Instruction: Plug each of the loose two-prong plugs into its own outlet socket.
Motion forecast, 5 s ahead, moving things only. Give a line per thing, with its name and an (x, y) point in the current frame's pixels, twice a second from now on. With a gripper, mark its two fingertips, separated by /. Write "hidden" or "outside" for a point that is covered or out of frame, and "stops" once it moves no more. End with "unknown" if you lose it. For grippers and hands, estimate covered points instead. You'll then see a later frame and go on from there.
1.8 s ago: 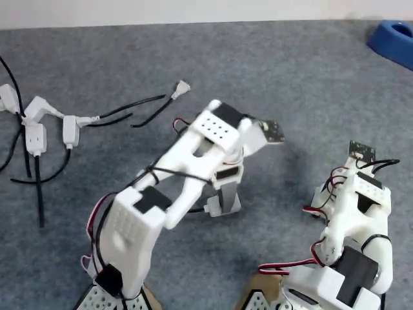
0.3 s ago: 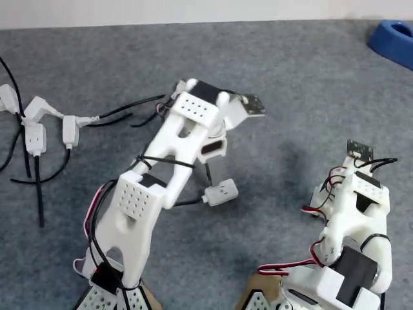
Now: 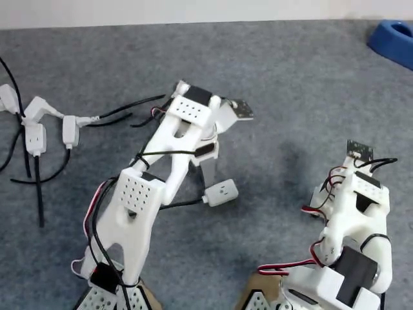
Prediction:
white outlet socket with black cord: (220, 193) (220, 193) (220, 193) (220, 194) (219, 190) (216, 183) (216, 183) (216, 182) (211, 172) (213, 176) (211, 184)
left gripper: (208, 188)/(204, 173) (200, 164)/(197, 158) (219, 185)/(216, 174) (215, 193)/(214, 180) (214, 185)/(213, 175) (210, 168)/(206, 159) (216, 195)/(214, 174) (214, 190)/(212, 174) (212, 176)/(208, 163) (208, 190)/(208, 170) (202, 198)/(205, 178)

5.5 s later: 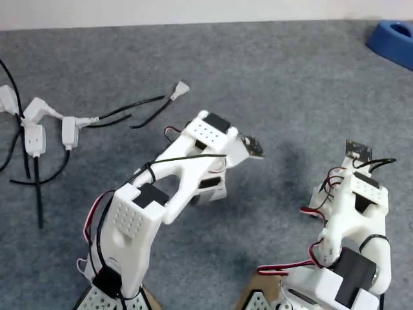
white outlet socket with black cord: (209, 192) (204, 200) (263, 160) (263, 160) (263, 160) (263, 158) (264, 150) (265, 147) (265, 144) (240, 152) (208, 163)
left gripper: (194, 205)/(201, 185) (186, 214)/(196, 192) (177, 207)/(182, 192) (194, 171)/(188, 163) (249, 178)/(244, 159) (259, 177)/(254, 152) (256, 165)/(252, 146) (257, 160)/(252, 144) (257, 158)/(252, 141) (232, 165)/(229, 148) (200, 174)/(201, 157)
right gripper: (314, 217)/(324, 219) (314, 217)/(324, 219) (314, 217)/(324, 219) (318, 215)/(328, 218) (345, 212)/(354, 216) (330, 213)/(339, 216) (330, 213)/(339, 216) (329, 214)/(338, 217) stops

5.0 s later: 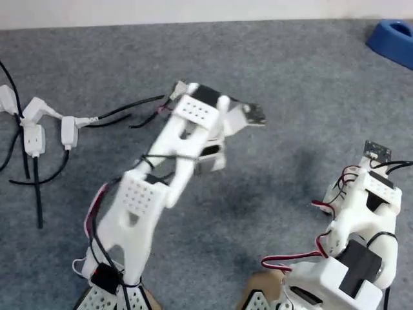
white outlet socket with black cord: (208, 163) (194, 195) (185, 217) (183, 221) stops
left gripper: (200, 174)/(201, 157) (187, 206)/(186, 188) (177, 232)/(175, 209) (174, 226)/(169, 200) (132, 160)/(122, 146) (98, 151)/(85, 140) (135, 130)/(122, 118) (161, 118)/(149, 105) (165, 124)/(154, 108) (138, 117)/(127, 104) (144, 115)/(132, 103)
right gripper: (326, 214)/(336, 217) (321, 213)/(331, 215) (316, 212)/(326, 214) (310, 211)/(321, 212) (257, 157)/(269, 155) (215, 118)/(229, 115) (257, 124)/(274, 124) (283, 132)/(302, 134) (286, 132)/(305, 134) (283, 134)/(304, 135) (288, 148)/(313, 148)

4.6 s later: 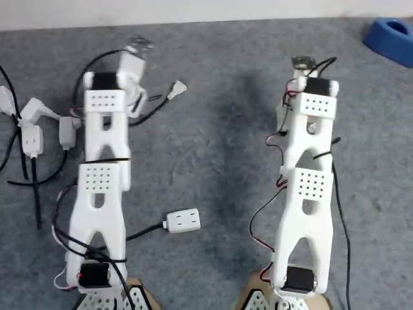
white two-prong plug with black cord: (169, 100) (169, 100) (169, 100) (169, 100) (169, 100) (174, 102) (185, 105) (197, 109) (281, 174) (277, 197) (276, 203)
left gripper: (132, 115)/(120, 103) (147, 115)/(135, 103) (163, 116)/(150, 102) (163, 119)/(152, 106) (154, 124)/(144, 111) (151, 128)/(143, 117) (159, 129)/(153, 121) (168, 131)/(163, 125) (254, 184)/(252, 176) (235, 200)/(233, 183) (181, 183)/(171, 165)
right gripper: (283, 134)/(303, 136) (290, 151)/(315, 151) (297, 168)/(328, 167) (297, 180)/(331, 179) (294, 190)/(328, 189) (293, 195)/(327, 195) (294, 193)/(329, 194) (296, 191)/(330, 192) (333, 201)/(363, 210) (319, 207)/(352, 208) (298, 206)/(331, 201)

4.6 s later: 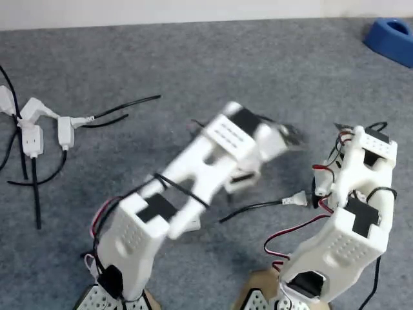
white two-prong plug with black cord: (276, 203) (276, 203) (276, 203) (276, 203) (276, 203) (276, 203) (276, 201) (275, 200) (275, 198) (271, 190) (266, 141)
left gripper: (230, 204)/(228, 185) (163, 176)/(150, 157) (100, 150)/(78, 132) (107, 158)/(85, 138) (99, 160)/(77, 139) (98, 160)/(77, 139) (97, 161)/(76, 141) (97, 163)/(77, 143) (97, 166)/(77, 144) (96, 166)/(75, 145) (103, 160)/(83, 140)
right gripper: (315, 208)/(348, 208) (292, 206)/(325, 198) (270, 206)/(303, 190) (273, 233)/(303, 199) (298, 222)/(299, 189) (299, 215)/(299, 189) (298, 211)/(299, 190) (296, 209)/(296, 191) (294, 206)/(294, 192) (290, 201)/(292, 188) (278, 167)/(286, 160)

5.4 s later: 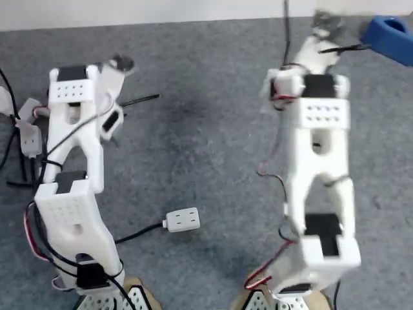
white two-prong plug with black cord: (283, 68) (224, 74) (179, 87) (161, 99) (163, 99) (178, 94) (169, 101) (162, 103) (165, 98) (173, 92) (172, 97)
left gripper: (118, 146)/(99, 128) (139, 120)/(126, 108) (157, 144)/(141, 134) (151, 144)/(136, 135) (147, 144)/(133, 136) (148, 144)/(132, 134) (150, 146)/(133, 134) (153, 147)/(134, 134) (158, 143)/(133, 131) (166, 137)/(130, 125) (171, 137)/(130, 121)
right gripper: (269, 108)/(283, 111) (217, 115)/(231, 115) (177, 129)/(191, 128) (159, 142)/(173, 141) (162, 141)/(175, 140) (173, 137)/(187, 136) (163, 144)/(177, 142) (158, 147)/(173, 146) (160, 143)/(175, 143) (169, 136)/(183, 136) (174, 138)/(189, 138)

